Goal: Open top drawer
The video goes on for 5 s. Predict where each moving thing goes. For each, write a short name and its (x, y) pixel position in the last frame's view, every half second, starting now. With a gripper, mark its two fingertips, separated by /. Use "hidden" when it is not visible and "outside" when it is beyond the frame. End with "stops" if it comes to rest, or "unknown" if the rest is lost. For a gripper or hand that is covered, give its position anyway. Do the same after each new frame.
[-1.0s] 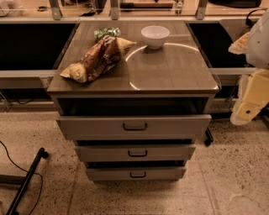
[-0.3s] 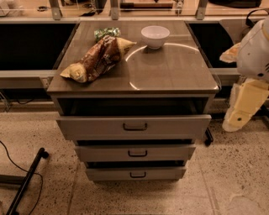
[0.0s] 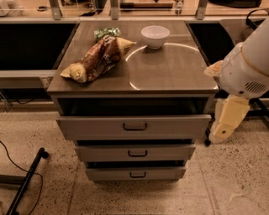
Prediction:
grey drawer with black handle: (134, 118) (134, 118) (134, 118) (134, 118) (134, 118) (134, 118) (134, 118) (134, 118) (134, 118) (134, 126) (134, 140)
yellow-fingered robot gripper: (205, 72)/(215, 141) (188, 90)/(199, 155) (176, 102)/(185, 166) (172, 105)/(181, 164) (168, 107)/(176, 162) (167, 109)/(173, 159) (169, 110)/(173, 154) (169, 113)/(172, 153) (169, 118)/(171, 150) (171, 133)/(173, 151) (174, 147)/(178, 159)

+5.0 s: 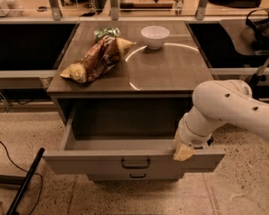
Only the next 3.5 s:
yellow-fingered robot gripper: (174, 147)/(178, 159) (173, 147)/(177, 159) (172, 150)/(176, 162) (172, 150)/(176, 163) (172, 151)/(177, 163) (171, 141)/(177, 171) (175, 124)/(185, 179) (187, 103)/(202, 160)

